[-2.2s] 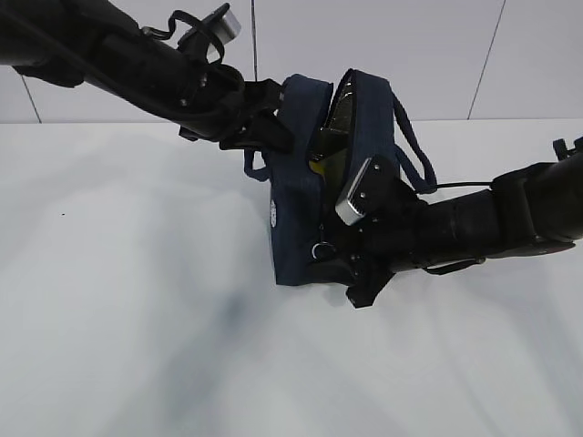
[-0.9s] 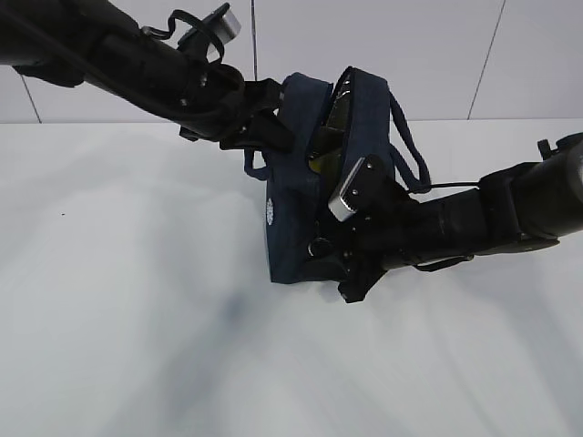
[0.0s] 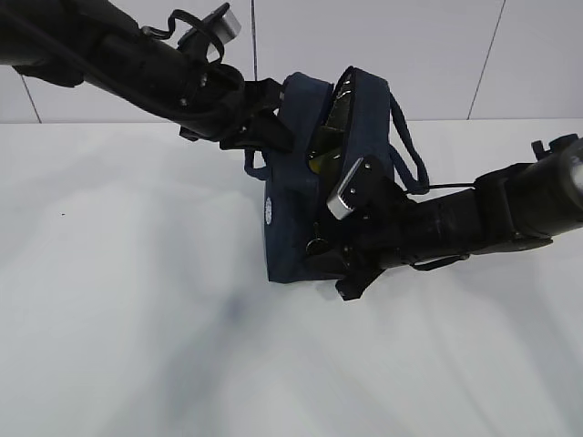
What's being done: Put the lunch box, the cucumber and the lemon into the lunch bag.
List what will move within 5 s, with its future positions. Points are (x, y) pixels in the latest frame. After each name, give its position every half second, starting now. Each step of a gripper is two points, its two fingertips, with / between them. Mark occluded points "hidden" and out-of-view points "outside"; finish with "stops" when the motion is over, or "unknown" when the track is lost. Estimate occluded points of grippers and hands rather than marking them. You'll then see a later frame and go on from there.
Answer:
robot's right gripper: (303, 264)/(309, 254) (303, 264)/(309, 254) (305, 258)/(305, 258) (307, 261)/(307, 261) (319, 255)/(319, 255) (328, 257)/(328, 257) (327, 252)/(327, 252) (330, 244)/(330, 244) (331, 233)/(331, 233) (332, 218)/(332, 218) (335, 197)/(335, 197)

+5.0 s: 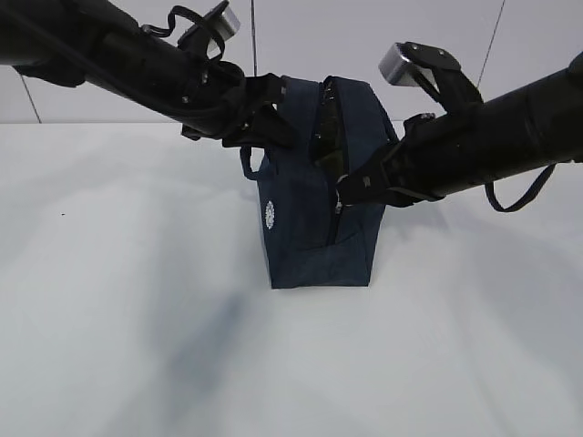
robot's left gripper: (305, 146)/(306, 146) (305, 145)/(306, 145) (305, 145)/(306, 144) (294, 149)/(318, 141) (262, 105)/(296, 98) (251, 141)/(290, 138) (276, 172)/(318, 173) (278, 199)/(316, 200) (294, 197)/(295, 197) (298, 205)/(298, 205) (302, 220)/(302, 220)
robot's right gripper: (335, 197)/(335, 197) (335, 170)/(335, 170) (334, 151)/(334, 151) (334, 151)/(334, 151) (334, 151)/(334, 151) (334, 151)/(334, 151) (331, 153)/(331, 153) (330, 154)/(330, 154) (330, 154)/(330, 154) (333, 143)/(333, 143) (335, 144)/(335, 144)

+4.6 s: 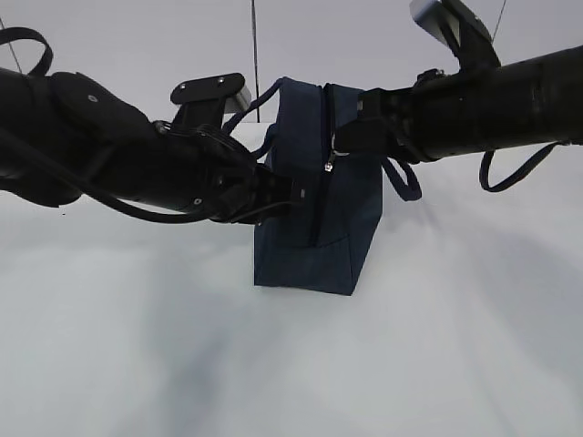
navy lunch bag: (317, 186) (317, 187) (317, 188) (317, 188) (317, 188) (318, 188) (316, 185) (301, 177) (268, 162) (264, 162) (263, 164)
robot's left gripper: (299, 209)/(299, 209) (302, 220)/(302, 220) (302, 220)/(302, 220) (301, 220)/(301, 220) (301, 222)/(301, 222) (300, 222)/(300, 222) (298, 221)/(298, 221) (255, 194)/(255, 194) (192, 154)/(192, 154) stops
robot's right gripper: (333, 142)/(333, 142) (335, 144)/(335, 144) (323, 116)/(324, 116) (319, 103)/(319, 103) (325, 80)/(325, 80) (319, 72)/(319, 72) (331, 65)/(331, 65) (342, 78)/(342, 78) (355, 72)/(355, 72) (358, 85)/(359, 85) (352, 110)/(352, 110)

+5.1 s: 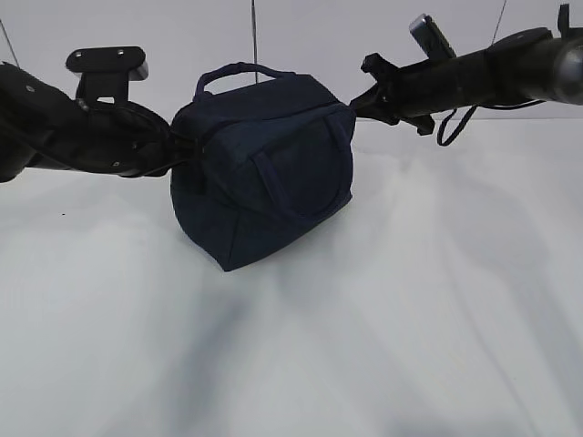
navy lunch bag: (262, 165) (261, 167) (261, 169) (259, 170) (257, 170) (257, 169) (257, 171) (252, 171) stops
robot's left gripper: (191, 156)/(191, 156) (189, 156)/(189, 156) (189, 156)/(189, 156) (188, 155)/(188, 155) (181, 148)/(181, 148) (180, 149)/(180, 149) (180, 159)/(203, 171) (156, 119)/(172, 152) (72, 32)/(83, 80) outside outside
robot's right gripper: (349, 113)/(349, 113) (348, 125)/(348, 125) (344, 154)/(344, 154) (342, 155)/(342, 155) (351, 164)/(353, 164) (360, 180)/(370, 177) (372, 154)/(383, 150) (393, 129)/(407, 125) (461, 50)/(479, 38) outside outside

